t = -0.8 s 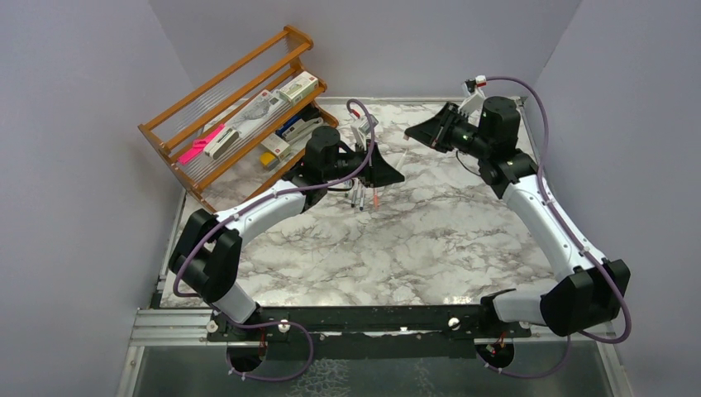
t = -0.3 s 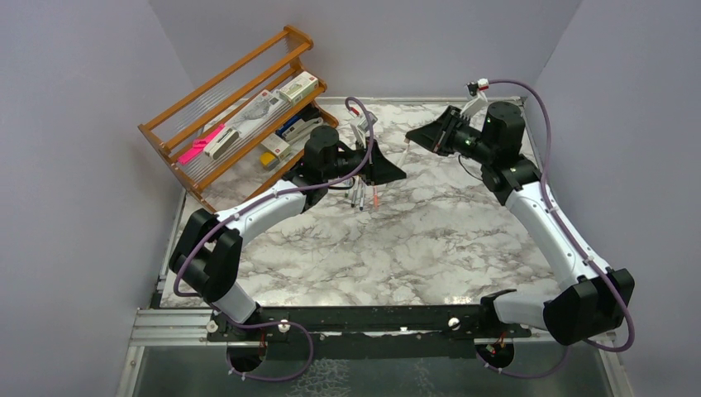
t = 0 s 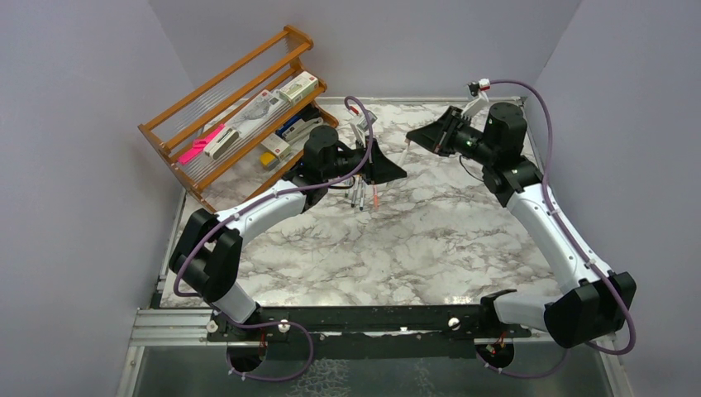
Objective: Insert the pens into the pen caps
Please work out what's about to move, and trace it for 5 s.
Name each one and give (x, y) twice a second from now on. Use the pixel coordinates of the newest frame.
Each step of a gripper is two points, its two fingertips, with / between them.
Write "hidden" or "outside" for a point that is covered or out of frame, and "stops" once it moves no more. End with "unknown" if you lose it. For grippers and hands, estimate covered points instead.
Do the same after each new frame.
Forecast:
white pen with peach tip: (402, 167) (402, 166) (402, 166) (403, 166) (404, 163) (405, 158) (410, 147) (413, 135) (409, 134) (393, 148) (379, 159)
peach pen cap: (409, 141) (410, 141) (411, 140) (412, 143) (412, 144) (413, 136) (419, 124) (420, 114) (415, 113) (397, 128) (381, 140)
robot's left gripper: (406, 172)/(406, 173) (406, 172)/(407, 172) (406, 172)/(407, 173) (407, 172)/(408, 172) (410, 168)/(410, 168) (410, 162)/(410, 162) (416, 153)/(416, 153) (422, 140)/(422, 140) (421, 137)/(421, 137) (402, 152)/(403, 152) (374, 182)/(375, 182)
robot's right gripper: (410, 133)/(412, 133) (411, 134)/(413, 134) (414, 129)/(416, 130) (414, 135)/(416, 136) (413, 138)/(414, 138) (412, 133)/(413, 133) (416, 127)/(417, 126) (415, 133)/(416, 132) (417, 131)/(418, 131) (426, 138)/(434, 138) (426, 143)/(434, 144)

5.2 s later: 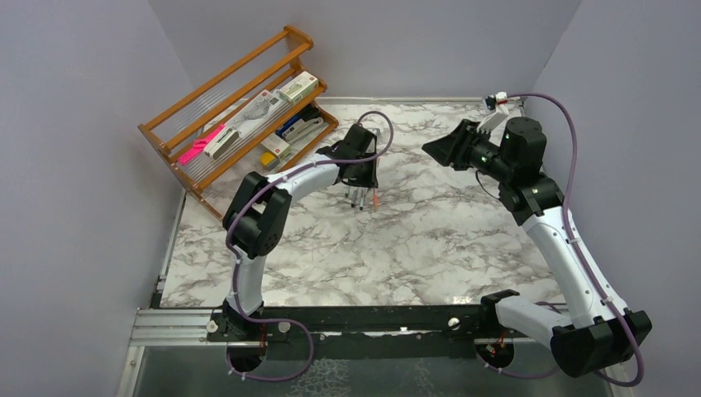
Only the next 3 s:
white pen with peach tip: (376, 160) hidden (369, 196) stops
peach pen cap: (378, 141) hidden hidden (376, 182) stops
robot's left gripper: (375, 186)/(376, 186) (368, 196)/(370, 197) (366, 199)/(371, 199) (367, 197)/(373, 197) (370, 145)/(384, 146) (354, 140)/(382, 141) (354, 139)/(382, 140)
robot's right gripper: (425, 145)/(433, 145) (425, 148)/(432, 149) (424, 150)/(432, 150) (424, 153)/(431, 154) (423, 169)/(429, 170) (418, 164)/(444, 169) (419, 165)/(445, 169)

